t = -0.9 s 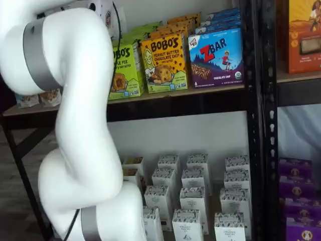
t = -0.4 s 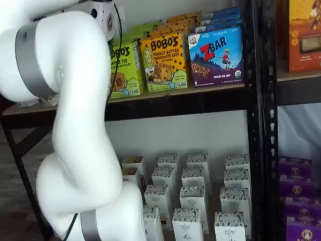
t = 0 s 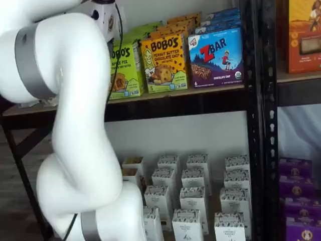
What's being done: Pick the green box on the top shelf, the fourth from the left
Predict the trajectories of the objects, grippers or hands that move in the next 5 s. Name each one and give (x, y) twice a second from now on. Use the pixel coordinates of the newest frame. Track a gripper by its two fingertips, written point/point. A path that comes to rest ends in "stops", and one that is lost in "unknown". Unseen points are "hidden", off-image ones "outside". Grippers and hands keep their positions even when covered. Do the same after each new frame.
robot gripper: (101, 76)/(108, 70) (104, 68)/(111, 63) (108, 57)/(114, 53) (115, 52)/(121, 49) (120, 54)/(125, 51) (122, 57)/(127, 54) (122, 61)/(128, 58) (122, 64)/(128, 60) (123, 65)/(127, 62) stops

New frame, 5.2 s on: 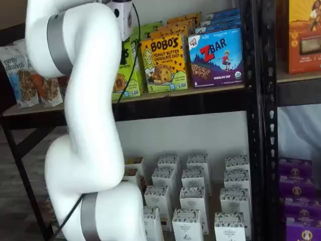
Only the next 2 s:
green Bobo's apple pie box: (123, 70) (122, 69) (118, 70) (115, 76) (115, 80)
robot gripper: (122, 64)/(125, 62) (121, 63)/(124, 61) (117, 62)/(120, 60) (113, 68)/(117, 64) (113, 72)/(117, 68)

